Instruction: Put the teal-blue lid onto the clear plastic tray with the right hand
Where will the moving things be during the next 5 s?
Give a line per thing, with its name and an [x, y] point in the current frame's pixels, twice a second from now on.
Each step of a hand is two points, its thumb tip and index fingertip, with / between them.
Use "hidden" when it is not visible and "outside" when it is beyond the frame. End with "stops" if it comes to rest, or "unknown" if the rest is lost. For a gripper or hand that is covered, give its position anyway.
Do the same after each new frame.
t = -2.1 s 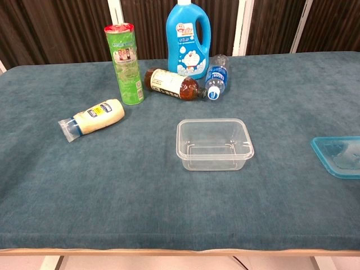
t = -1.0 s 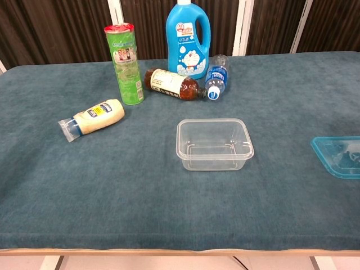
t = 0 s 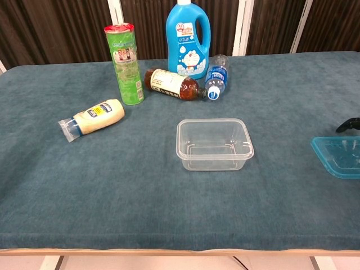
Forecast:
teal-blue plastic lid: [357, 157] [357, 157] [355, 156] [347, 148] [341, 129] [305, 89] [254, 104] [224, 125] [220, 130] stops
right robot hand: [359, 180]/[336, 132] [359, 181]/[334, 137] [359, 180]/[333, 137] [359, 173]/[328, 127] [359, 155]/[324, 106] [322, 120]/[295, 67] [269, 133]/[245, 82] [237, 154]/[218, 104] [233, 158]/[215, 108] [229, 158]/[213, 109] [229, 156]/[214, 109]

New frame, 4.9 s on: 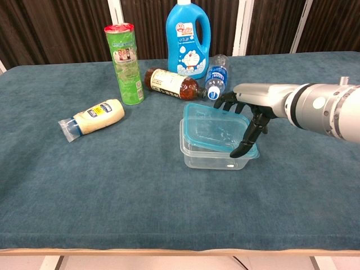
teal-blue plastic lid: [219, 129] [215, 132] [214, 136] [214, 140] stops
clear plastic tray: [217, 143] [215, 145] [214, 145] [214, 147] [213, 148] stops
right robot hand: [230, 156]/[214, 108] [227, 159]/[211, 111] [226, 162]/[211, 115] [226, 164]/[209, 118] [229, 169]/[208, 119] [237, 168]/[210, 115] [247, 154]/[216, 106] [225, 152]/[207, 133] [212, 152]/[200, 136] [206, 148]/[201, 136] [207, 150]/[202, 139]

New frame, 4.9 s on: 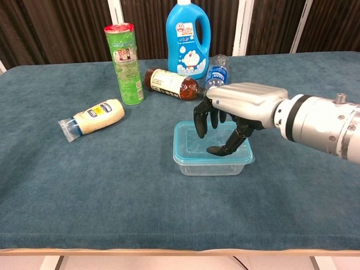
right robot hand: [207, 150]/[202, 138] [209, 154]/[204, 142] [210, 156]/[205, 145] [212, 156]/[207, 145] [213, 155]/[207, 144] [213, 154]/[205, 141] [201, 151]/[192, 136] [195, 166]/[184, 151] [196, 167]/[187, 152] [197, 167]/[188, 152] [205, 148]/[195, 133]

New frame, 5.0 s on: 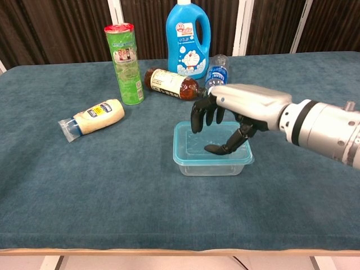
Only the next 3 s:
right robot hand: [205, 148]/[195, 133] [196, 147]/[188, 132] [192, 150]/[184, 135] [192, 151]/[184, 137] [192, 150]/[185, 138] [192, 147]/[186, 140] [214, 117]/[201, 98]

